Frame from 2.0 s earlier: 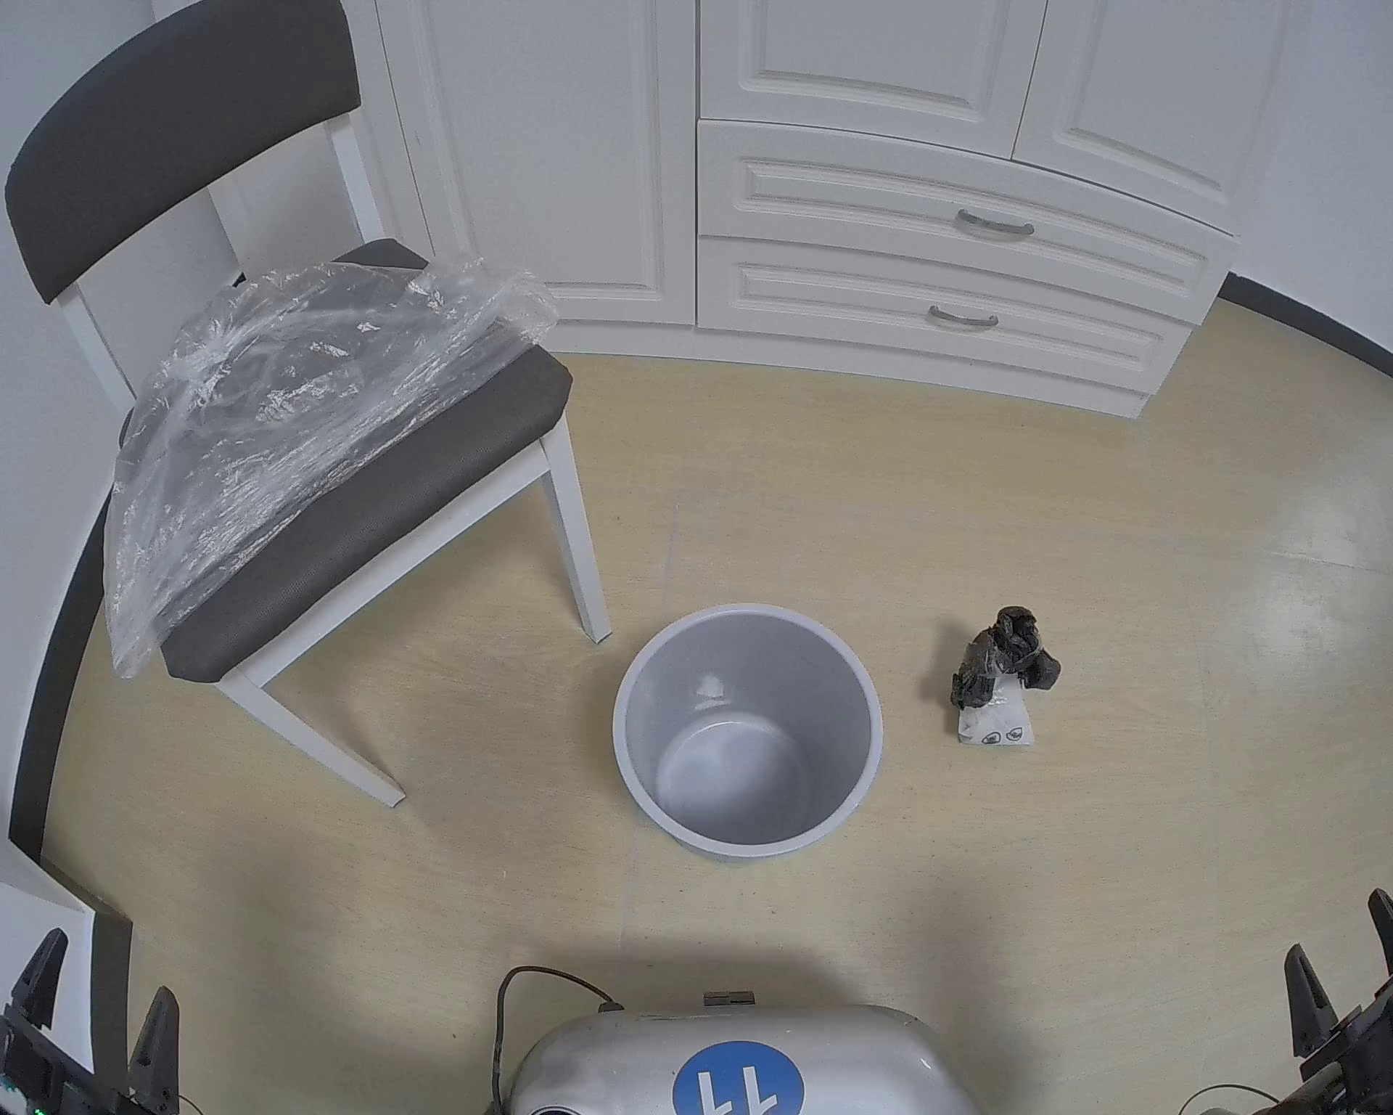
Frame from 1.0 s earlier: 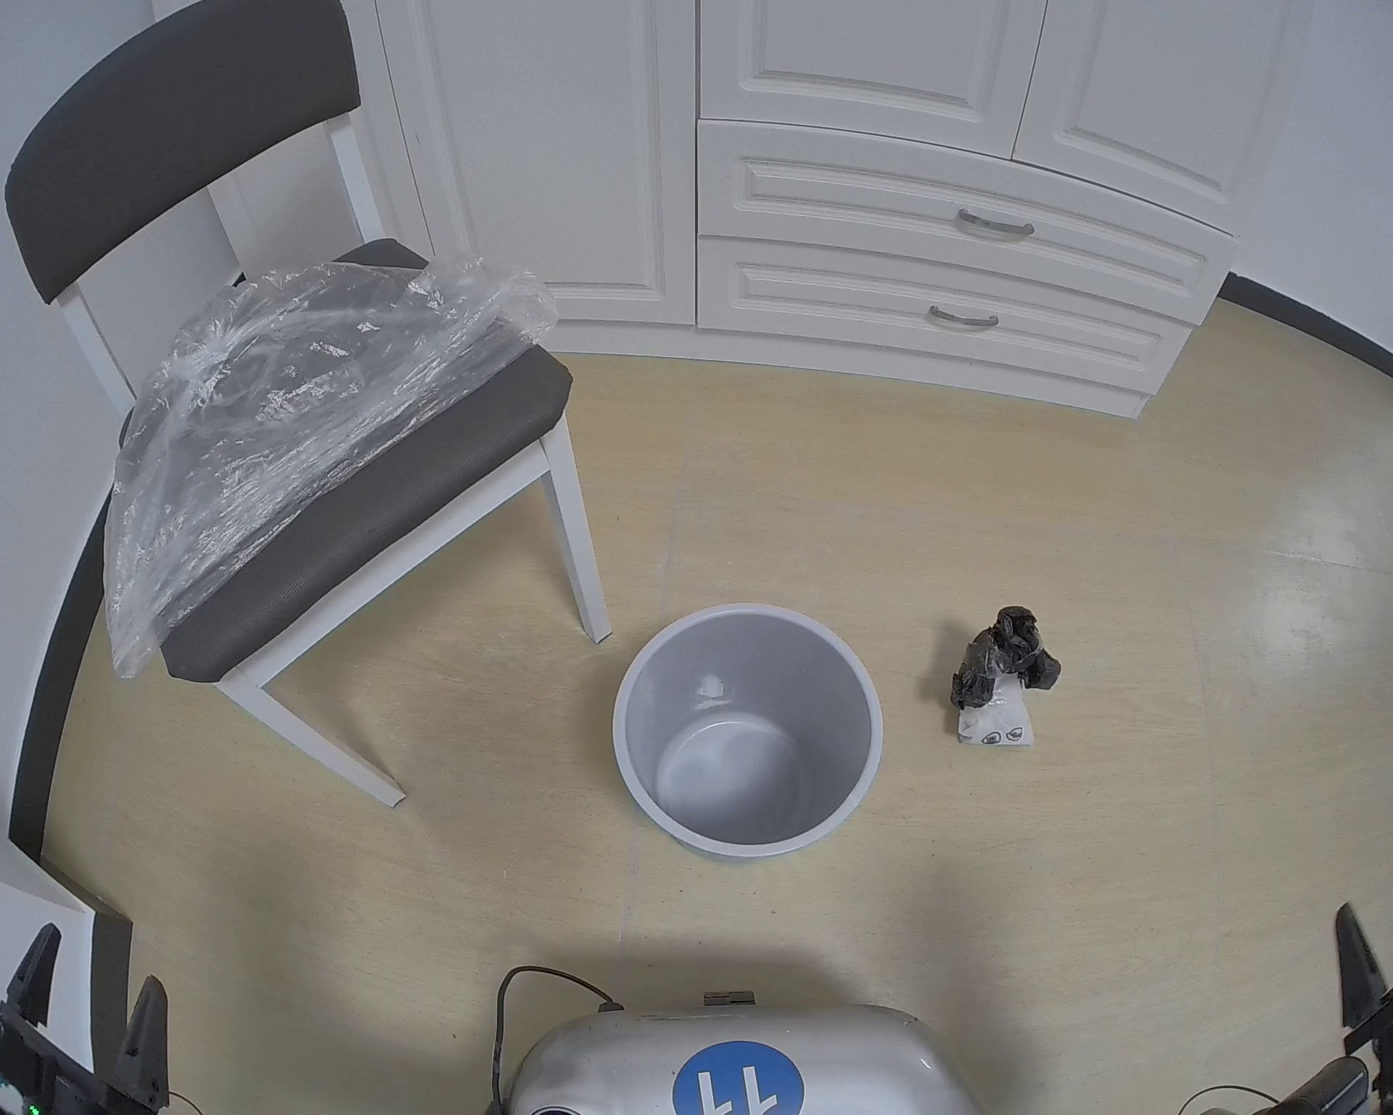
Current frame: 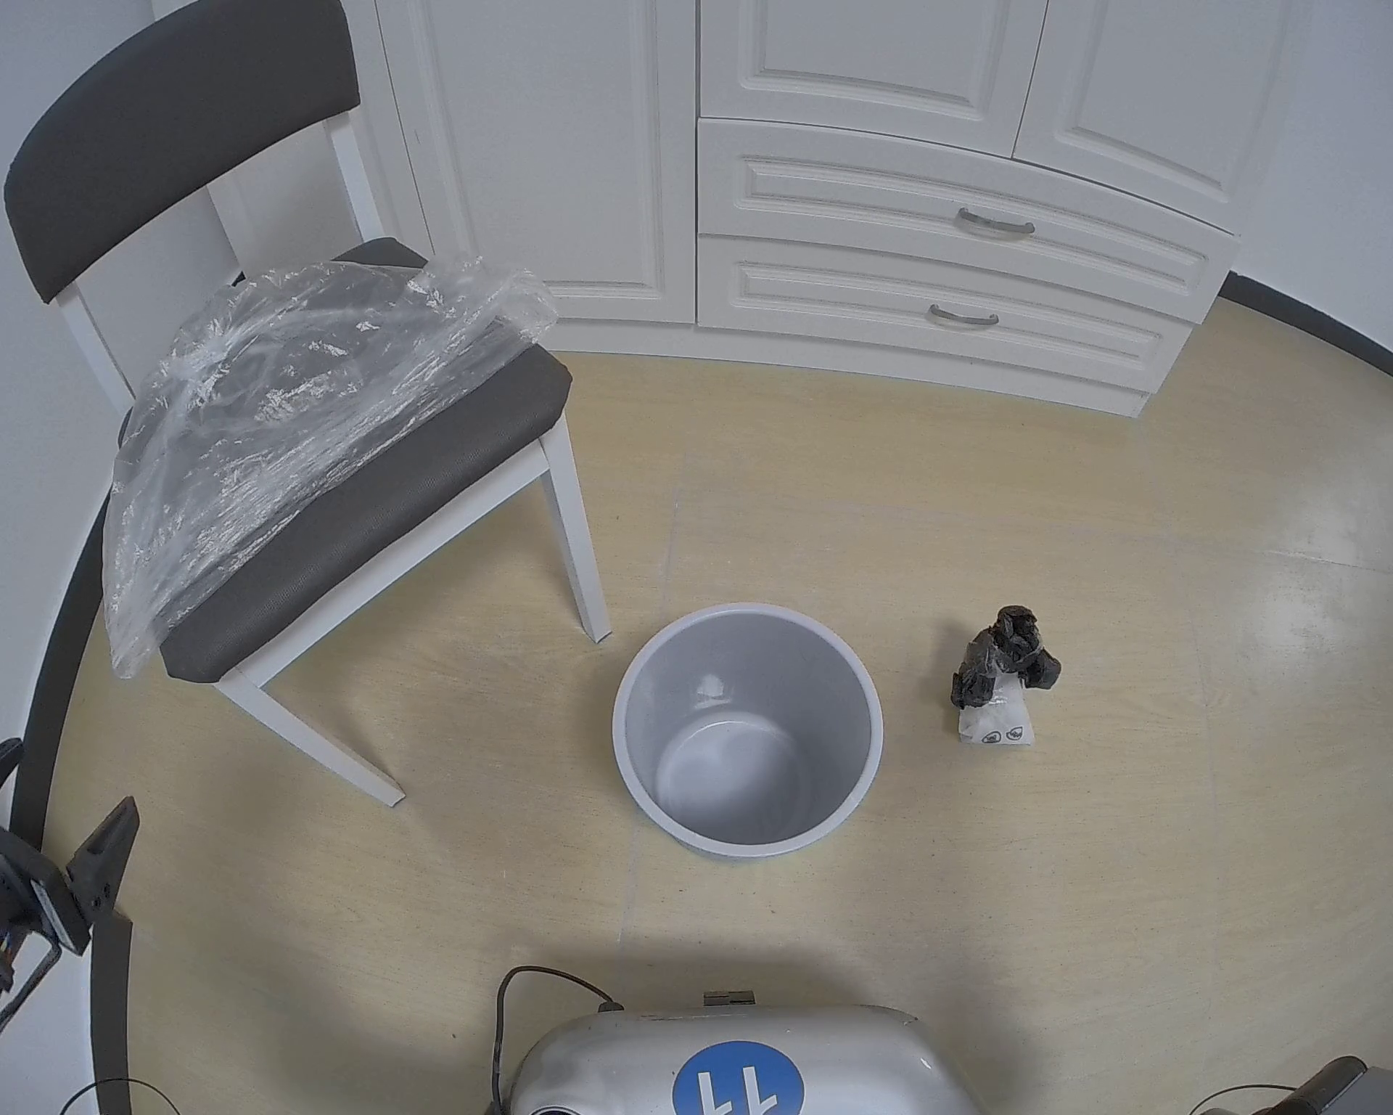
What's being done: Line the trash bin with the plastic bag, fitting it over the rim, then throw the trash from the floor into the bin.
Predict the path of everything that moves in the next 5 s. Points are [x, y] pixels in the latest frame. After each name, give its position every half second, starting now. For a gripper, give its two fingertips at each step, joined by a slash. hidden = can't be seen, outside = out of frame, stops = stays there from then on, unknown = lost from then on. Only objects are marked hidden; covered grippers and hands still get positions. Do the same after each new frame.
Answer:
clear plastic bag: [307, 414] [307, 414] [307, 414] [307, 414] [307, 414] [307, 414] [308, 408] [312, 393] [317, 381] [321, 373] [323, 370]
robot's left gripper: [21, 748]/[128, 803] [50, 651]/[154, 698] [47, 651]/[145, 690] [17, 654]/[108, 681] [22, 634]/[111, 655] [38, 652]/[128, 674] [40, 620]/[130, 639] [37, 581]/[128, 591] [33, 549]/[123, 552] [41, 547]/[130, 549] [53, 538]/[142, 537]
robot's right gripper: outside [1379, 503]/outside [1376, 508]/outside [1379, 511]/outside [1385, 510]/outside [1386, 510]/outside [1378, 519]/outside [1372, 525]/outside stops

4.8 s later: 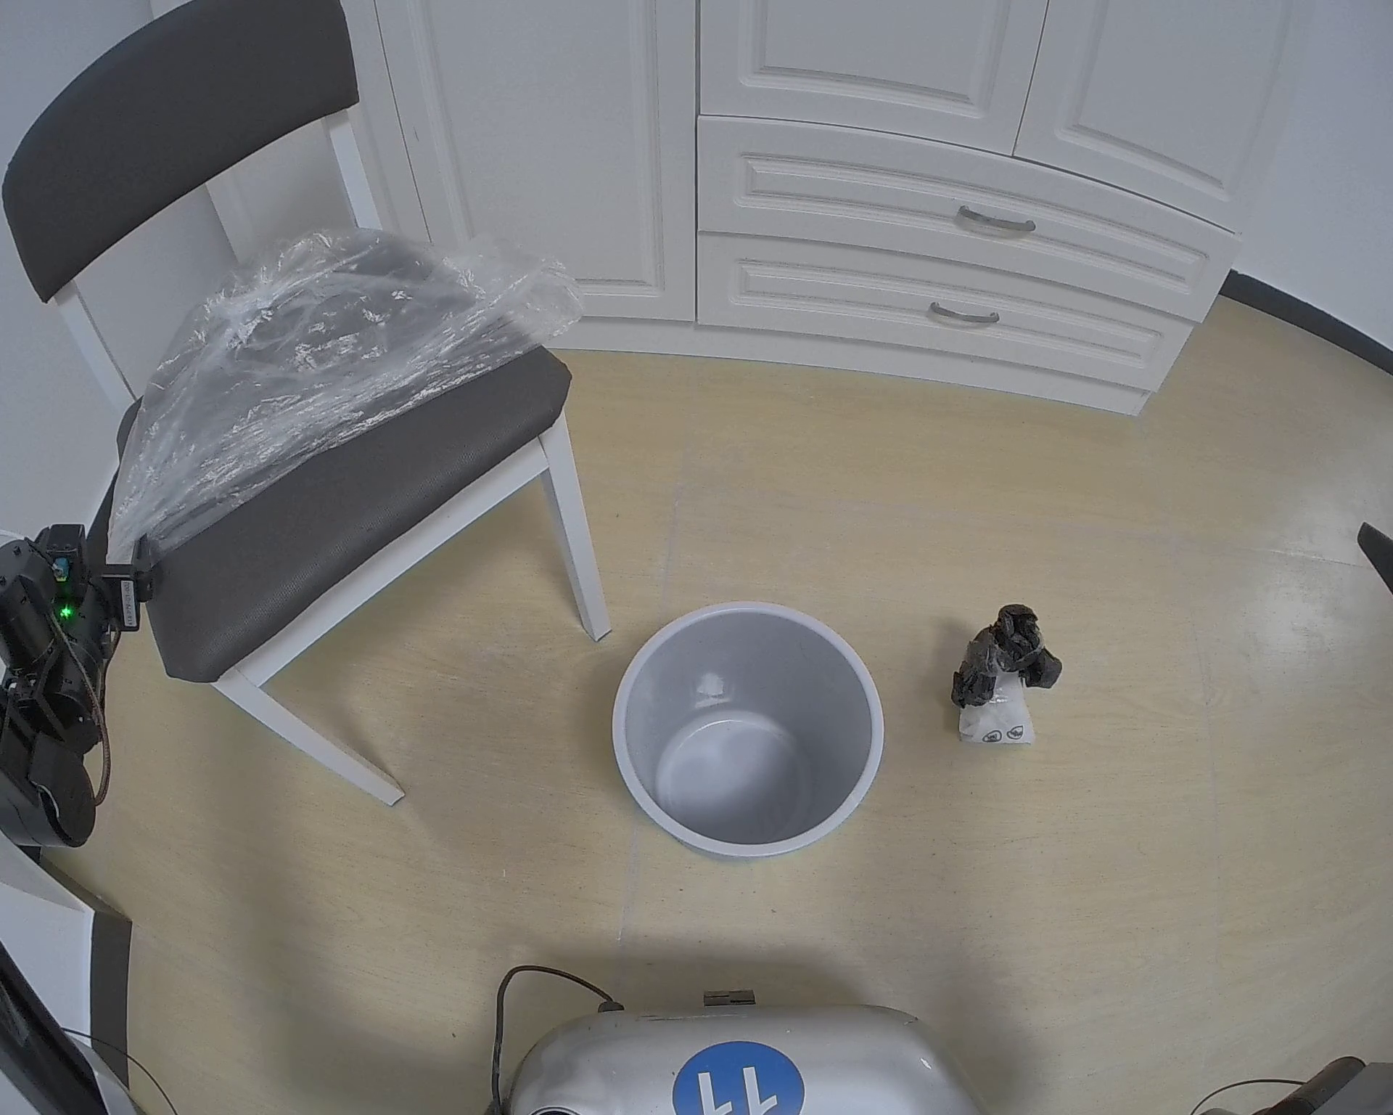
clear plastic bag: [322, 370] [325, 369] [330, 365] [353, 351] [400, 344] [419, 353] [437, 363] [463, 383] [522, 437] [556, 494] [537, 518]
robot's left gripper: [46, 541]/[135, 541] [67, 527]/[150, 527] [119, 512]/[124, 512] [153, 452]/[159, 451] [281, 362]/[288, 362] [281, 326]/[289, 325] [267, 296]/[275, 295] [299, 318]/[307, 318] [353, 344]/[362, 345] [374, 367]/[384, 370] [378, 372]/[387, 376]
robot's right gripper: [1367, 533]/outside [1365, 539]/outside [1350, 570]/outside [1307, 506]/[1380, 537] [1140, 581]/[1249, 579] [984, 680]/[1114, 651] [875, 777]/[1035, 709] [844, 729]/[1003, 685] [861, 653]/[1005, 640] [887, 615]/[1025, 607] [934, 573]/[1065, 561]

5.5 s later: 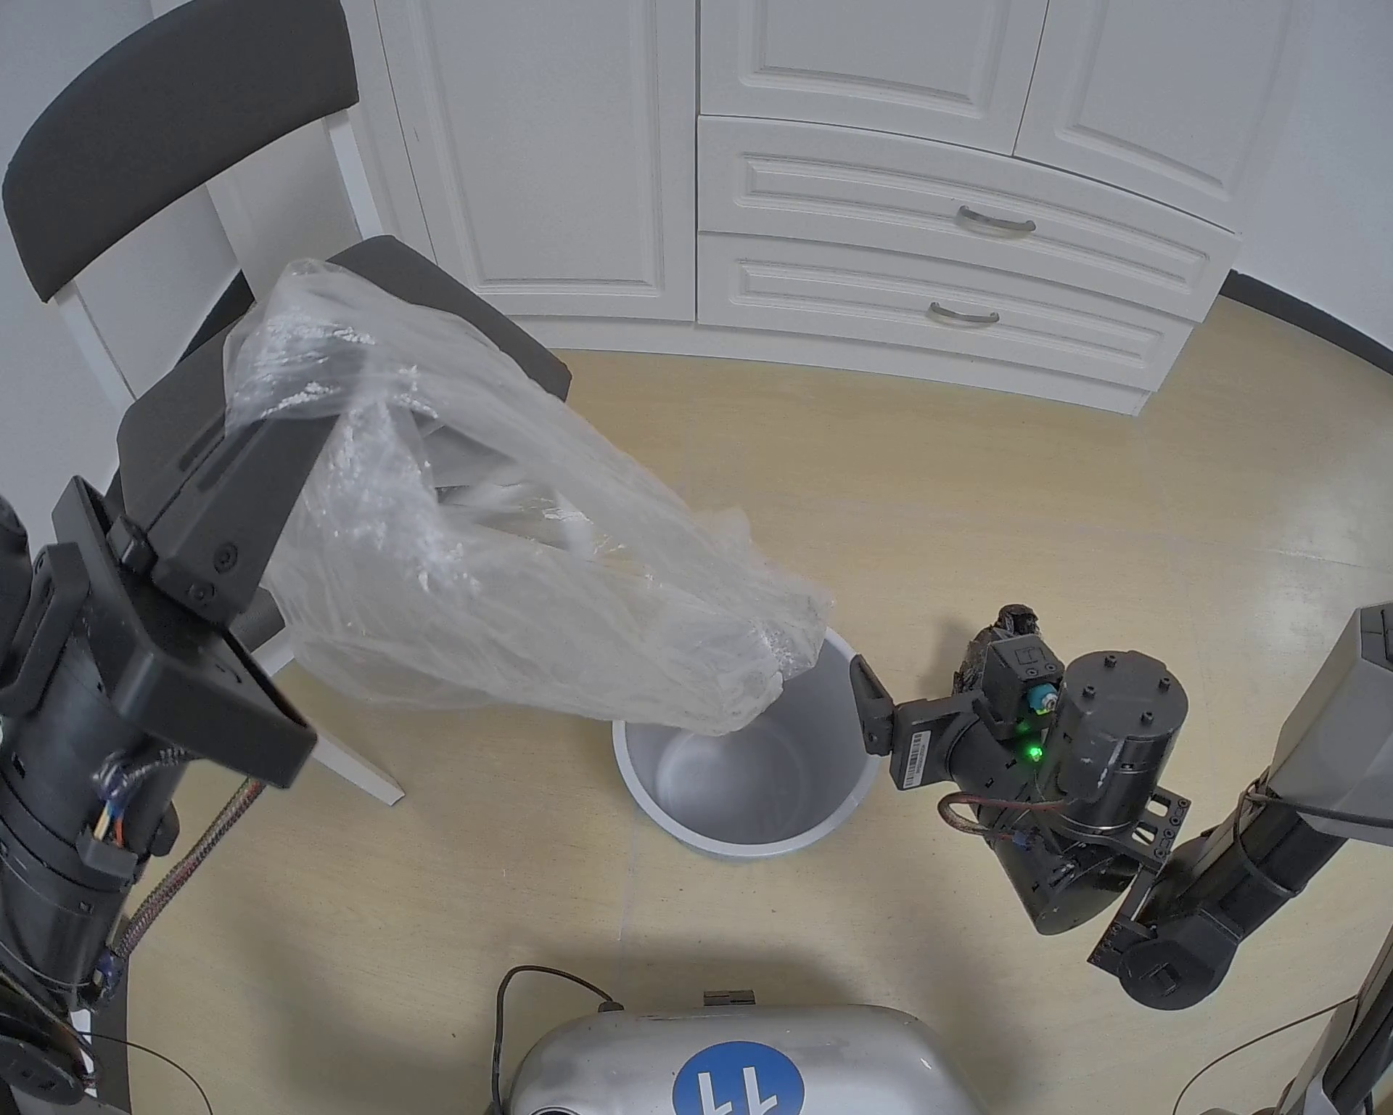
clear plastic bag: [509, 534] [496, 534] [490, 536] [491, 542] [485, 555] [469, 559] [450, 552] [430, 543] [411, 536] [424, 520] [468, 534]
robot's left gripper: [340, 346]/[350, 349] [320, 334]/[329, 337] [302, 333]/[311, 336] [303, 348]/[311, 353] [300, 348]/[308, 353] [276, 326]/[284, 330] [240, 294]/[246, 297] [194, 272]/[197, 275] [183, 266]/[185, 268] [185, 268]/[187, 271] [211, 282]/[215, 285]
robot's right gripper: [864, 661]/[995, 636] [831, 702]/[956, 682] [841, 645]/[959, 645] [830, 650]/[947, 650] [807, 671]/[925, 667] [785, 703]/[905, 691] [781, 719]/[901, 704] [770, 697]/[890, 688] [739, 699]/[859, 694] [739, 711]/[853, 705] [813, 722]/[820, 721]

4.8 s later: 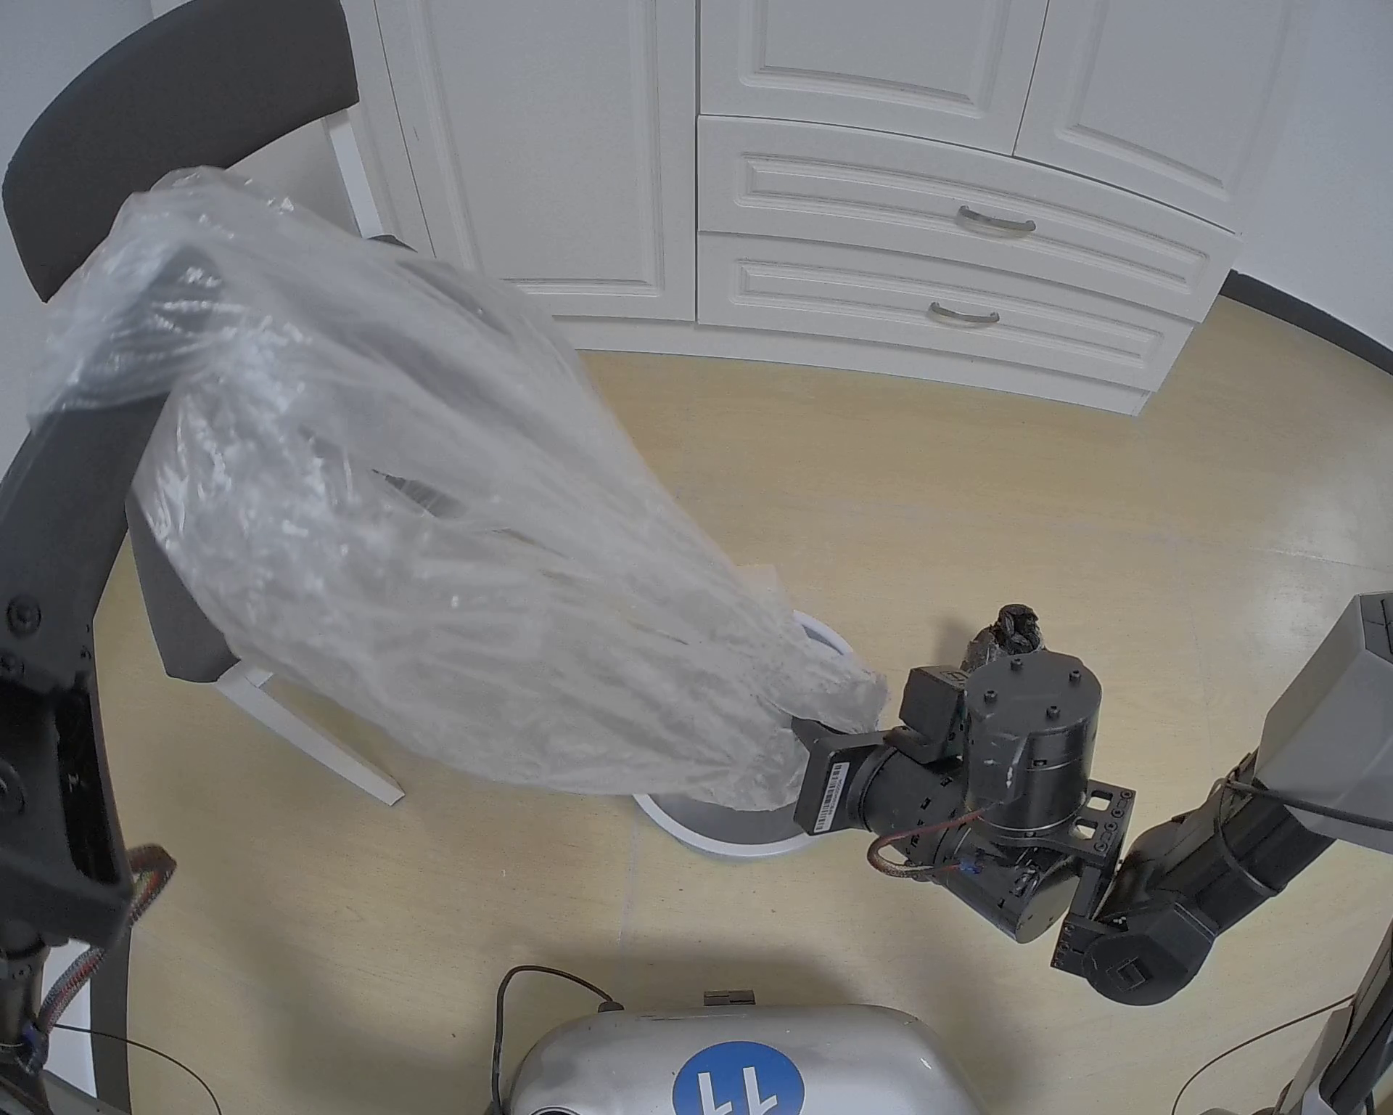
clear plastic bag: [435, 510] [533, 581] [609, 603] [652, 619] [713, 644] [750, 665] [751, 682] [751, 690] [756, 682] [756, 681] [763, 703]
robot's left gripper: [203, 274]/[206, 276] [308, 410]/[316, 417] [375, 512]/[384, 520] [420, 565]/[430, 574] [530, 657]/[540, 664] [525, 673]/[533, 678] [484, 681]/[492, 686] [460, 680]/[467, 684] [438, 680]/[445, 685] [420, 680]/[427, 684] [445, 646]/[452, 651]
robot's right gripper: [800, 715]/[808, 715] [851, 706]/[858, 704] [890, 667]/[897, 666] [914, 638]/[921, 636] [935, 616]/[941, 615] [967, 630]/[974, 628] [995, 669]/[1001, 667] [1023, 674]/[1029, 671] [1053, 671]/[1059, 668] [1067, 698]/[1073, 694] [1054, 702]/[1060, 699]

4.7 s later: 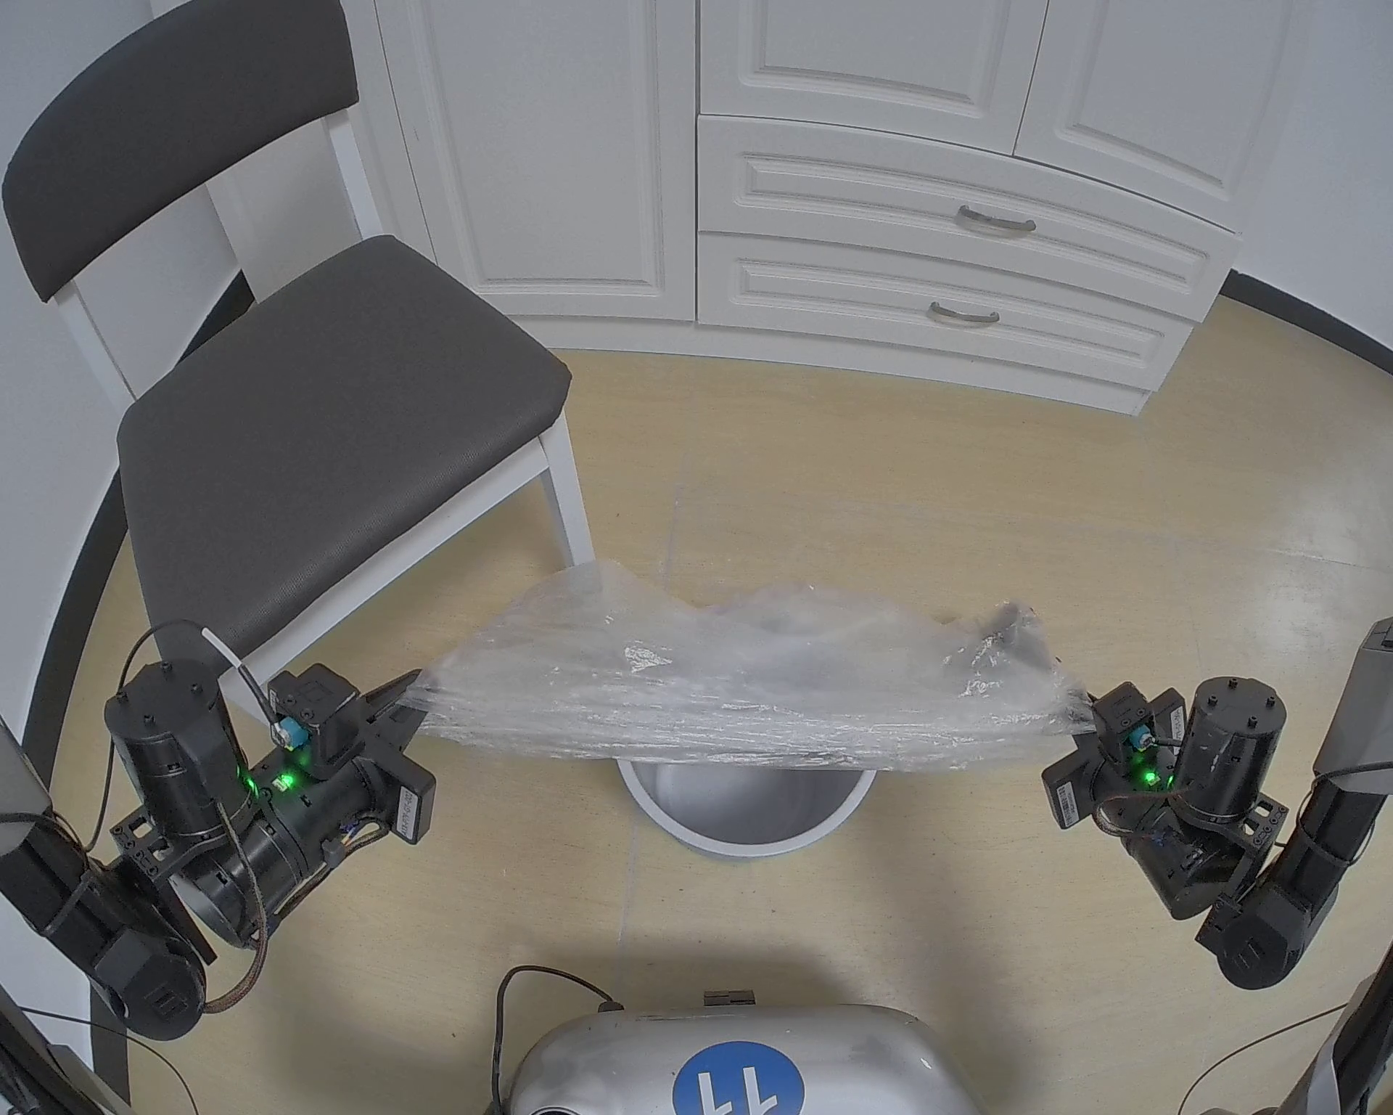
clear plastic bag: [755, 684] [769, 717] [775, 742] [768, 748] [757, 721] [745, 694] [742, 671] [755, 734] [760, 775] [764, 786] [770, 815]
robot's left gripper: [422, 680]/[429, 685] [500, 659]/[507, 664] [592, 660]/[600, 664] [635, 692]/[643, 696] [605, 667]/[612, 669] [555, 645]/[562, 646] [511, 626]/[517, 627] [505, 705]/[511, 708] [486, 755]/[492, 760] [480, 775]/[486, 780] [495, 832]/[500, 837]
robot's right gripper: [1068, 699]/[1074, 695] [1026, 709]/[1032, 706] [930, 691]/[936, 688] [893, 715]/[900, 712] [875, 697]/[882, 694] [898, 625]/[904, 624] [970, 607]/[976, 607] [1011, 689]/[1016, 686] [1032, 761]/[1037, 757] [1048, 792]/[1053, 787] [1048, 836]/[1052, 831]

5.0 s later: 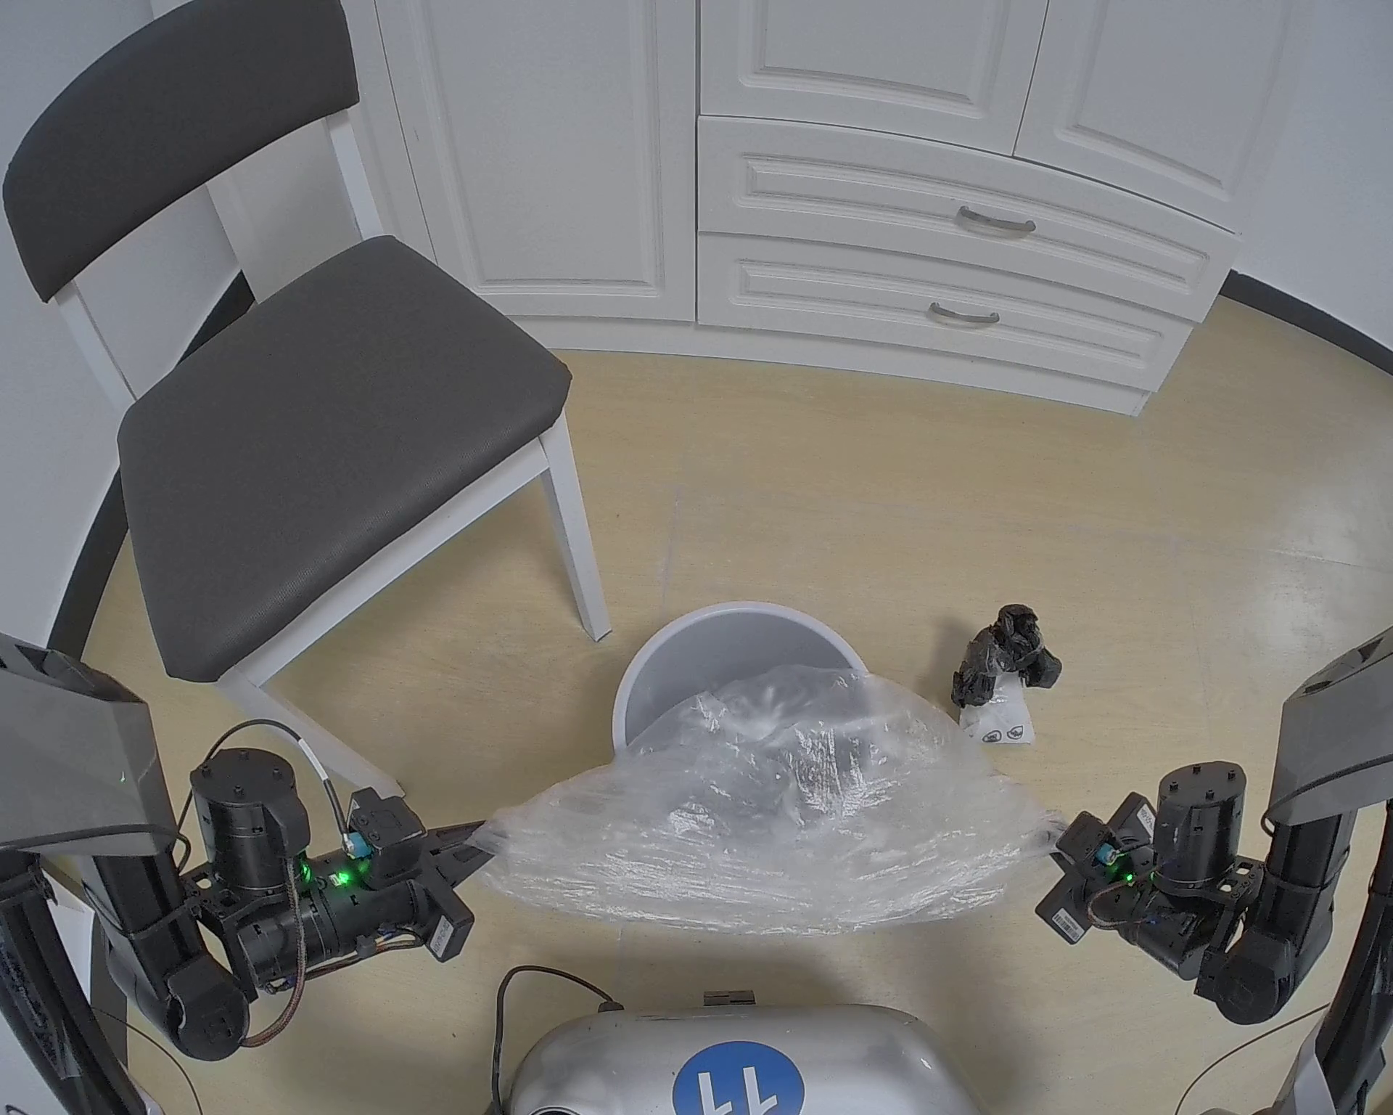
clear plastic bag: [770, 815] [757, 764] [745, 728] [736, 756] [725, 777] [708, 776] [707, 777] [712, 784] [711, 787] [703, 788] [690, 790]
robot's left gripper: [495, 832]/[500, 837] [493, 782]/[498, 786] [490, 696]/[496, 698] [477, 746]/[482, 750] [440, 744]/[446, 748] [432, 742]/[437, 747] [437, 748]/[442, 753] [446, 762]/[451, 767] [434, 782]/[440, 786] [407, 753]/[412, 758] [386, 743]/[391, 747]
robot's right gripper: [1048, 836]/[1052, 831] [1022, 805]/[1027, 800] [992, 751]/[997, 748] [1002, 812]/[1007, 808] [979, 813]/[984, 809] [947, 805]/[952, 802] [935, 795]/[940, 792] [937, 798]/[942, 794] [938, 804]/[943, 800] [956, 789]/[962, 785] [972, 811]/[977, 809]

